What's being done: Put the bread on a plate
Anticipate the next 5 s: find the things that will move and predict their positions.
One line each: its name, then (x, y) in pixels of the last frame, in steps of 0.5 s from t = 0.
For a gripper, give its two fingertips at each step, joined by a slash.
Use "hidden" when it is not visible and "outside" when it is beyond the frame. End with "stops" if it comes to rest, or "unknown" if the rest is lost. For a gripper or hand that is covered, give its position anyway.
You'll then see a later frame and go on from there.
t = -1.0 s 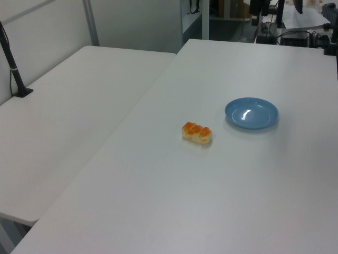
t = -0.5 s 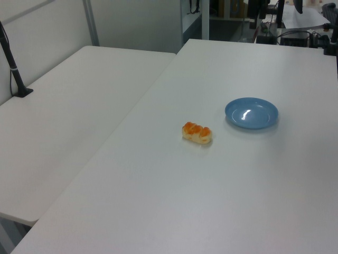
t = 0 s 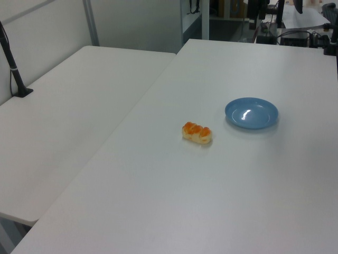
bread roll: (197, 133) (197, 133) (197, 133) (197, 133) (197, 133) (197, 133) (197, 133) (197, 133) (193, 128) (197, 101) (228, 53)
gripper: (261, 20)/(252, 30) (246, 37)/(237, 47) (234, 60)/(225, 70) (221, 90)/(211, 100) (213, 110)/(202, 123) (206, 121)/(195, 134) (205, 124)/(194, 138) (205, 131)/(195, 143) (200, 131)/(193, 139) (200, 105)/(193, 113) (230, 59)/(223, 66)

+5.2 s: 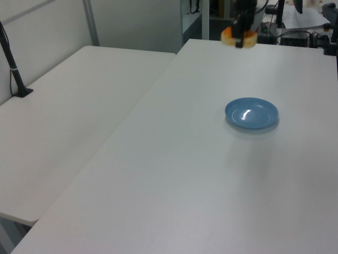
bread roll: (239, 37) (255, 27) (252, 51) (248, 79) (246, 101) (247, 111) stops
gripper: (244, 41)/(238, 48) (261, 30)/(255, 36) (254, 54)/(249, 61) (252, 83)/(248, 89) (250, 104)/(246, 111) (252, 110)/(247, 119) (256, 99)/(246, 113) (261, 45)/(250, 58) (263, 22)/(253, 34) (261, 19)/(251, 30) (261, 17)/(251, 28)

